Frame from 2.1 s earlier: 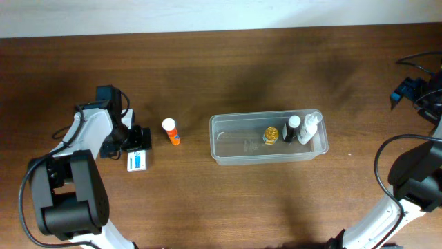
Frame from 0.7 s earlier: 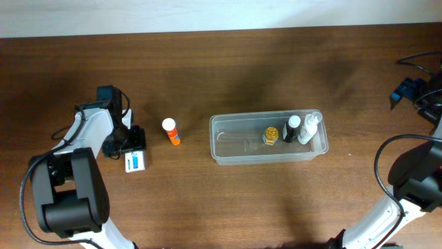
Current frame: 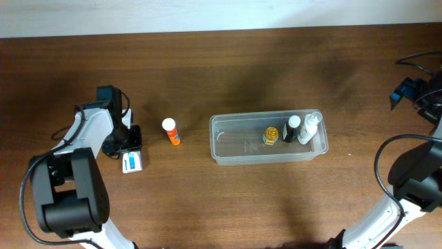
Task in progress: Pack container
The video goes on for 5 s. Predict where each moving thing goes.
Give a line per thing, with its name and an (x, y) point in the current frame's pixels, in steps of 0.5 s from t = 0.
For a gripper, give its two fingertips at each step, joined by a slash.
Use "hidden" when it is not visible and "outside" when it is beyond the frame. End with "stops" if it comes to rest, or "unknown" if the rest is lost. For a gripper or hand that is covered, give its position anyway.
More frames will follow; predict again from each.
white and blue Panadol box: (131, 153) (122, 128) (142, 94) (199, 101) (230, 116) (236, 121) (242, 128) (242, 137) stops
robot's left gripper: (126, 152)/(138, 150) (117, 128)/(130, 126) (126, 83)/(140, 83) (204, 92)/(214, 102) (237, 110)/(241, 124) (241, 114)/(245, 127) (243, 116)/(247, 130) (243, 112)/(248, 132) (183, 79)/(214, 96) (151, 96)/(185, 96) (147, 119)/(181, 117)

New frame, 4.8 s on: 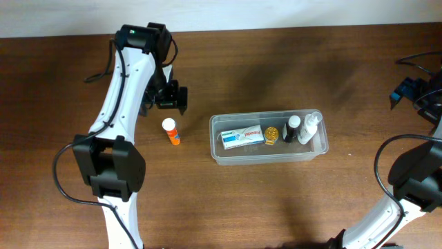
orange tube with white cap: (171, 131) (171, 131) (171, 131) (169, 132) (167, 131) (189, 121) (227, 105) (239, 133) (243, 137) (243, 142) (244, 142)
robot's left gripper: (148, 115)/(182, 113) (149, 130)/(183, 128) (155, 133)/(182, 131) (163, 133)/(174, 132) (164, 133)/(173, 132) (175, 108)/(184, 107) (220, 100)/(228, 103) (245, 116)/(254, 122) (249, 114)/(257, 120) (248, 123)/(255, 128) (249, 121)/(258, 128)

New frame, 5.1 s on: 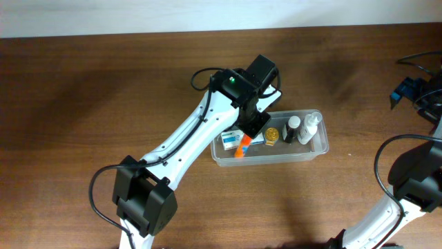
orange tube with white cap: (244, 142) (253, 144) stops
robot's left gripper: (247, 121)/(258, 130) (247, 124)/(256, 131) (232, 97)/(261, 119) (173, 100)/(214, 116) (173, 114)/(215, 129) (181, 111)/(215, 133) (137, 132)/(173, 147) (110, 150)/(150, 155) (108, 156)/(148, 158) (116, 157)/(153, 161) (116, 156)/(154, 161)

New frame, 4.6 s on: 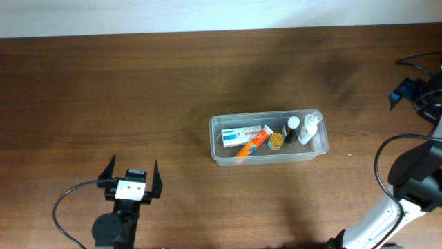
robot's right gripper: (392, 109)/(426, 131) (392, 109)/(426, 131) (393, 108)/(427, 130) (379, 79)/(424, 98) (342, 96)/(385, 108) (324, 135)/(359, 141) (317, 146)/(350, 146) (318, 142)/(352, 141) (316, 143)/(349, 143) (324, 141)/(359, 139) (317, 142)/(351, 142)

